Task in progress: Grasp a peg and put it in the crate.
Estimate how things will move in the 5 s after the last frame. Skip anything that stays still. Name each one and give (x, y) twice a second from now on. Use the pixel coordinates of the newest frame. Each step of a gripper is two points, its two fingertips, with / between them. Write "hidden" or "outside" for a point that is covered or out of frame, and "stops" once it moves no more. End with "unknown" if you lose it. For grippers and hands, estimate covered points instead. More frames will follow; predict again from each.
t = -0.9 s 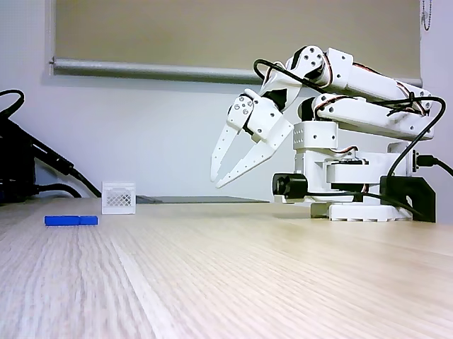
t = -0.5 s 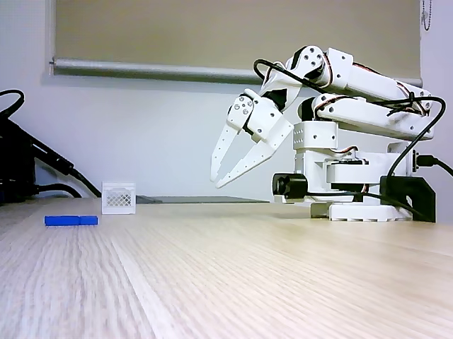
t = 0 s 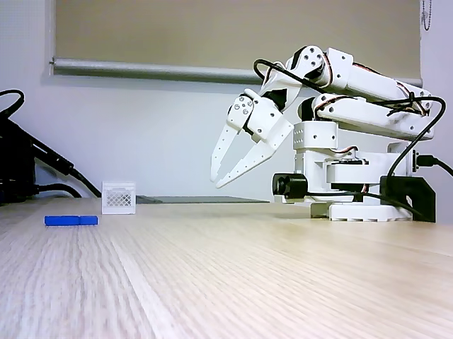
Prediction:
blue peg: (71, 220) (71, 220) (71, 220) (71, 220) (71, 220) (71, 220) (71, 220) (68, 219) (62, 164) (102, 166) (116, 181)
gripper: (213, 182)/(213, 182) (231, 197)/(231, 197) (187, 168)/(187, 168) (111, 183)/(111, 183) (81, 204)/(80, 205) (84, 215)/(86, 216) (67, 221)/(69, 223) (64, 219)/(64, 219) (64, 135)/(62, 135) (113, 145)/(111, 145) (113, 169)/(110, 169)

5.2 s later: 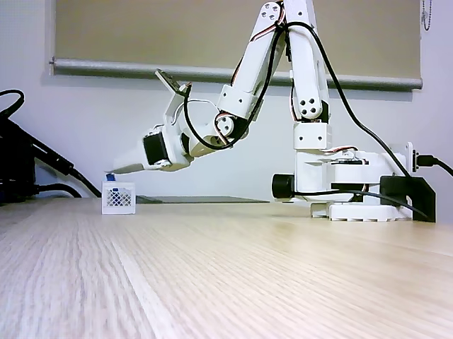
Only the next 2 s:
gripper: (112, 170)/(106, 169) (112, 171)/(112, 171) (141, 122)/(141, 122) (179, 143)/(179, 143) (201, 183)/(201, 183)

